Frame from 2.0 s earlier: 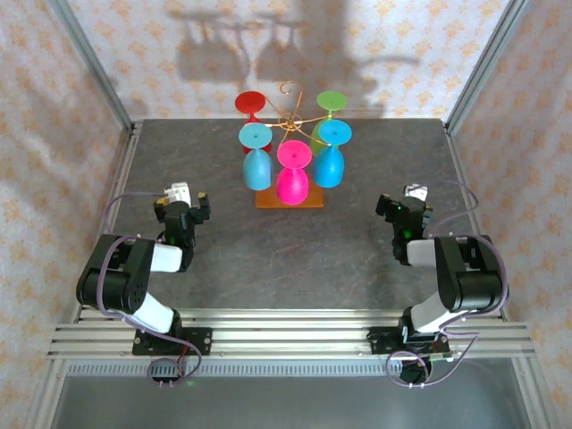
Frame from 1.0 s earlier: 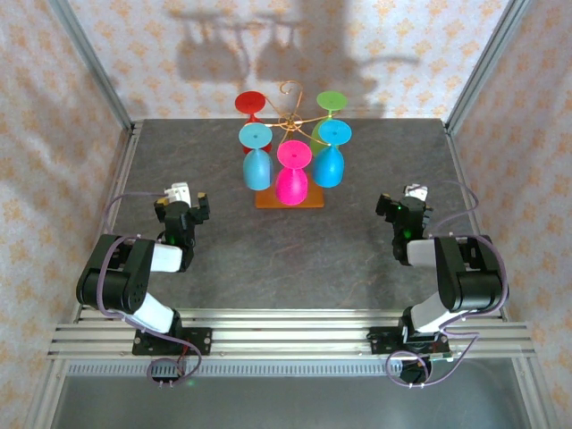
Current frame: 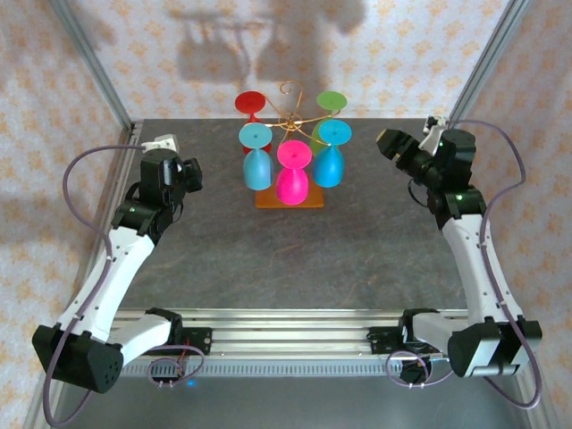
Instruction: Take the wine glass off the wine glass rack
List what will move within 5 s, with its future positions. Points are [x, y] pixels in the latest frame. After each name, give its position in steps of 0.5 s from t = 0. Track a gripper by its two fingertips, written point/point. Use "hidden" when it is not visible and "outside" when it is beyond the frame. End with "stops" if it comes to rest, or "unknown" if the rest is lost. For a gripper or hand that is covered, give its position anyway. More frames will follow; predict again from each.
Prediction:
blue wine glass: [330, 156] [330, 156] [330, 156] [330, 155] [331, 152] [329, 152] [327, 155] [326, 160] [324, 154] [323, 151] [323, 146]
robot's right gripper: [382, 136]/[396, 146] [353, 132]/[360, 143] [348, 129]/[352, 137] [345, 132]/[347, 138] [344, 133]/[345, 134] [343, 130]/[343, 131] [342, 134]/[342, 134] [338, 139]/[338, 139] [335, 132]/[335, 132] [334, 127]/[334, 127] [334, 123]/[334, 123]

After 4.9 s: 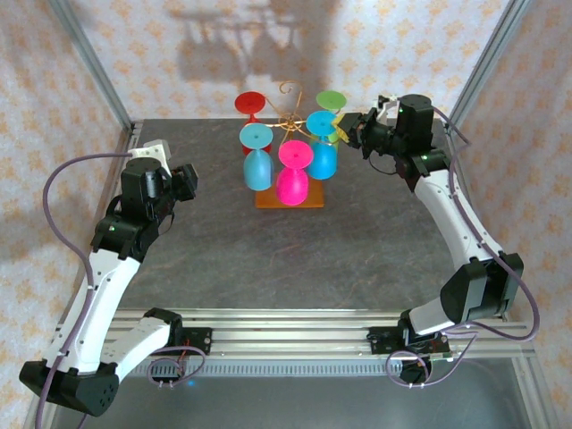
blue wine glass: [322, 147] [327, 142] [346, 138] [361, 172] [367, 202] [354, 220] [333, 227] [312, 235] [300, 237] [289, 238] [284, 237]
robot's left gripper: [176, 171]/[188, 168] [173, 171]/[186, 168] [173, 175]/[187, 173] [188, 182]/[201, 180] [200, 200]/[214, 198] [226, 229]/[241, 230] [232, 236]/[248, 234] [221, 267]/[235, 261] [233, 272]/[245, 262] [245, 266]/[255, 254] [252, 264]/[259, 254]
robot's right gripper: [334, 124]/[334, 124] [338, 119]/[338, 119] [357, 115]/[357, 115] [376, 132]/[376, 132] [373, 187]/[373, 187] [354, 214]/[354, 214] [324, 240]/[325, 239] [293, 255]/[293, 255] [271, 266]/[271, 266] [262, 267]/[262, 267] [259, 266]/[259, 266]

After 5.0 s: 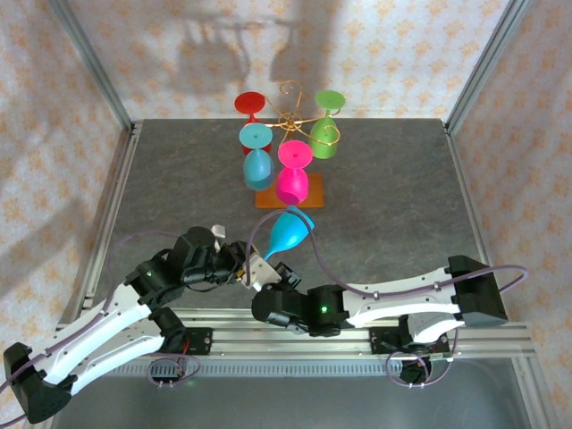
blue wine glass: [284, 237] [288, 233] [286, 239] [289, 245] [295, 243] [294, 234] [295, 233] [300, 233] [319, 232] [329, 228] [328, 223]
robot's left gripper: [252, 264]/[259, 254] [257, 257]/[258, 256] [254, 258]/[254, 258] [258, 261]/[258, 261] [268, 256]/[268, 256] [273, 249]/[273, 249] [273, 248]/[273, 248] [271, 251]/[272, 248] [259, 251]/[265, 246] [239, 256]/[247, 254] [235, 257]/[243, 255]
robot's right gripper: [259, 266]/[259, 266] [259, 267]/[259, 267] [251, 270]/[260, 261] [282, 239]/[300, 229] [301, 217]/[326, 212] [289, 221]/[306, 216] [286, 224]/[292, 222] [291, 224]/[291, 224] [311, 224]/[311, 224] [325, 216]/[325, 216] [319, 214]/[319, 214]

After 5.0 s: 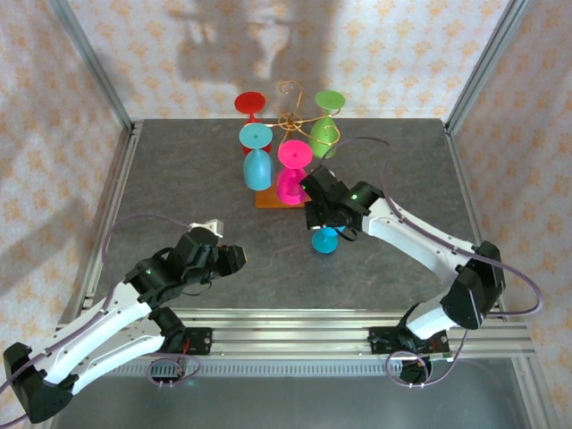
robot's left gripper: [235, 257]/[243, 255] [234, 256]/[243, 254] [233, 256]/[242, 253] [233, 256]/[241, 253] [234, 252]/[242, 250] [234, 219]/[243, 217] [212, 172]/[223, 166] [219, 160]/[233, 153] [219, 158]/[232, 150] stops
robot's right gripper: [319, 214]/[319, 214] [318, 213]/[318, 213] [316, 214]/[320, 213] [313, 210]/[321, 209] [319, 204]/[329, 202] [357, 189]/[369, 192] [368, 129]/[380, 142] [346, 94]/[353, 108] [341, 93]/[345, 104] [338, 95]/[341, 102] [338, 98]/[339, 99]

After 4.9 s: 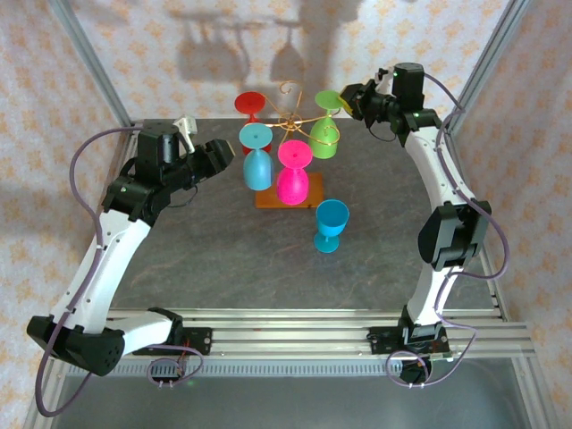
green wine glass: [325, 126] [328, 126] [330, 127] [333, 125] [333, 128] [327, 124] [319, 116] [320, 105] [338, 103] [362, 118] [381, 138]
robot's left gripper: [216, 157]/[230, 150] [216, 157]/[230, 150] [216, 158]/[229, 150] [214, 157]/[228, 150] [212, 158]/[225, 150] [212, 161]/[225, 154] [211, 162]/[224, 154] [211, 163]/[225, 155] [211, 163]/[224, 155] [210, 165]/[223, 158] [204, 178]/[218, 171]
robot's right gripper: [338, 97]/[339, 100] [338, 97]/[338, 97] [338, 97]/[338, 97] [342, 93]/[342, 93] [343, 96]/[343, 96] [337, 100]/[337, 100] [325, 86]/[325, 86] [324, 73]/[324, 73] [347, 69]/[347, 69] [380, 81]/[380, 81] [393, 106]/[393, 106]

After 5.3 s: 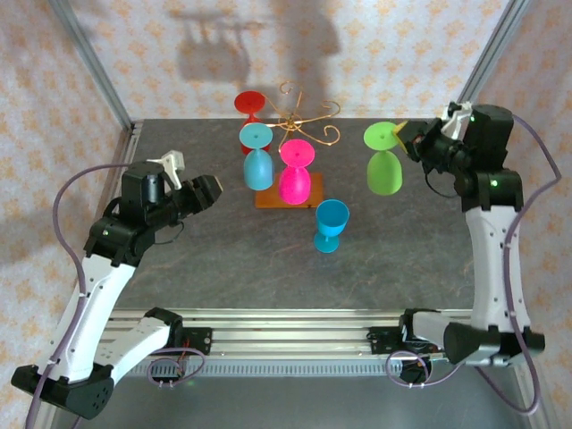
green wine glass: [383, 161] [366, 199] [336, 220] [312, 233] [290, 244] [271, 252] [270, 245] [268, 238] [266, 233] stops
robot's left gripper: [204, 191]/[218, 184] [211, 211]/[224, 204] [211, 217]/[223, 210] [209, 223]/[220, 216] [201, 245]/[214, 237] [201, 261]/[214, 252] [207, 268]/[221, 258] [221, 268]/[231, 254] [228, 262]/[235, 247] [230, 257]/[235, 244] [232, 257]/[235, 246]
robot's right gripper: [395, 131]/[395, 131] [375, 176]/[375, 176] [342, 196]/[342, 196] [283, 221]/[283, 221] [250, 251]/[250, 250] [245, 258]/[245, 257] [241, 268]/[241, 268] [244, 259]/[244, 258] [240, 259]/[240, 259] [238, 258]/[239, 257] [235, 256]/[235, 256]

